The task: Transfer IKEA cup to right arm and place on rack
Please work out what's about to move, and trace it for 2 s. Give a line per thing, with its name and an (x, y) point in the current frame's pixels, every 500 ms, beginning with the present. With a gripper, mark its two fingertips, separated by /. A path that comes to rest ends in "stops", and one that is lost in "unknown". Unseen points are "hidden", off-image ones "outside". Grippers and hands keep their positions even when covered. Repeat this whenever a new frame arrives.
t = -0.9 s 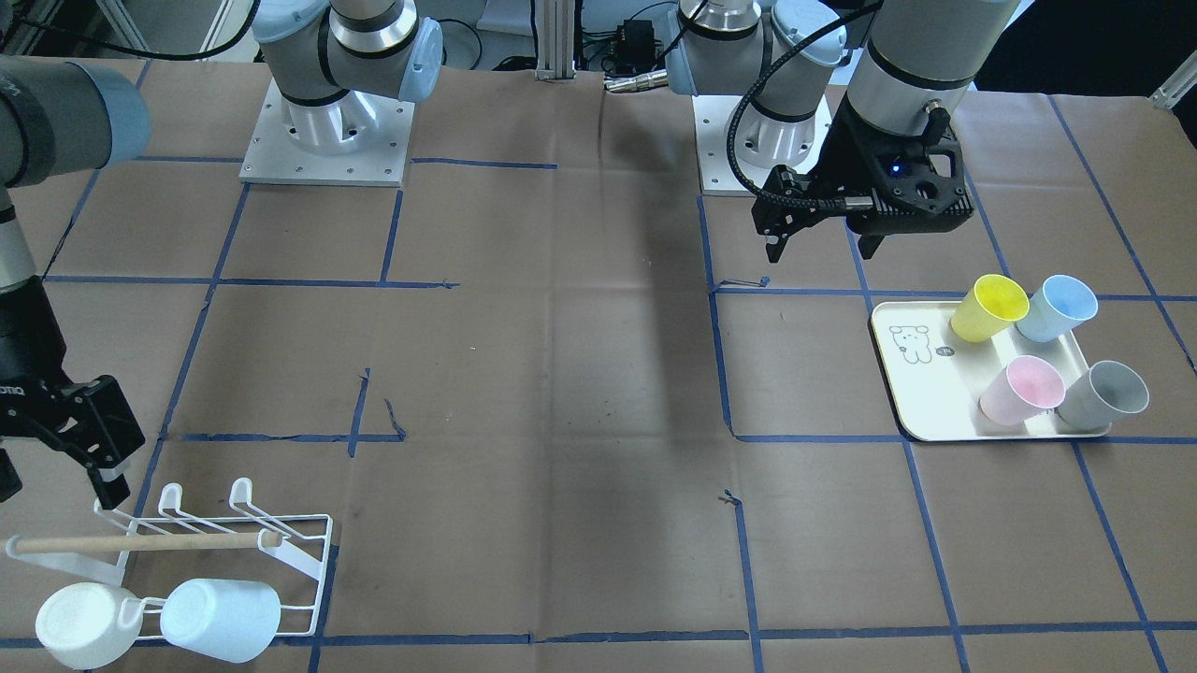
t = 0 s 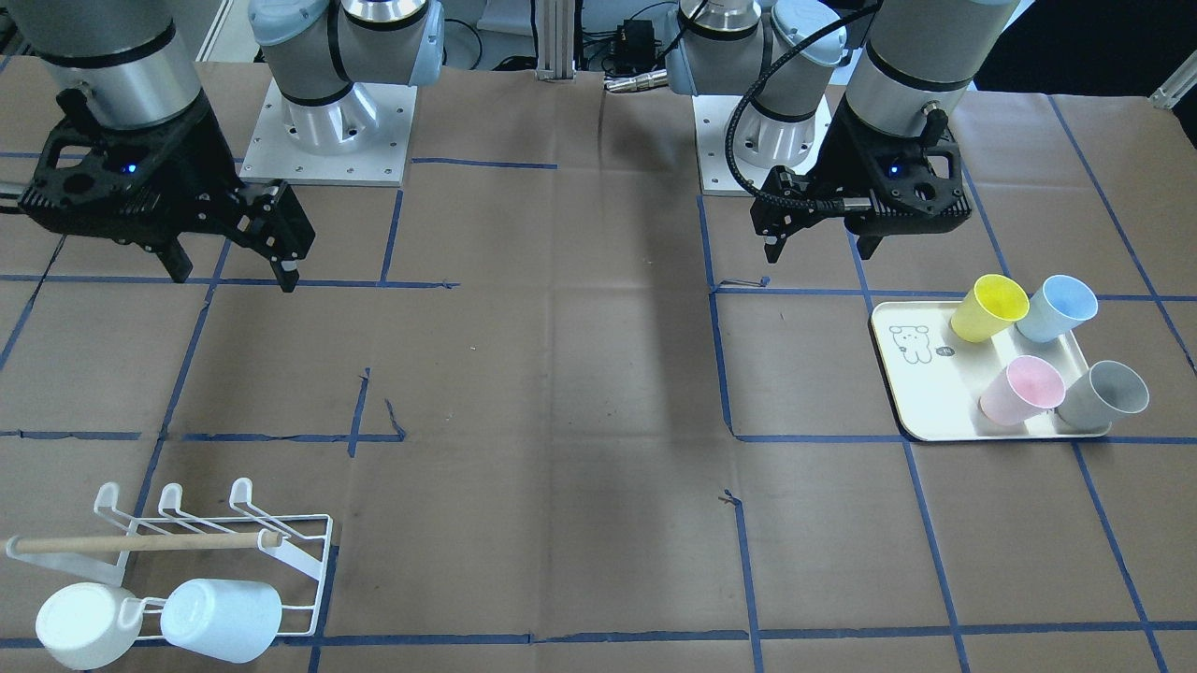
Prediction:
robot's right gripper: (288, 289)/(191, 280) (310, 223)/(211, 216) (321, 216)/(223, 210) stops

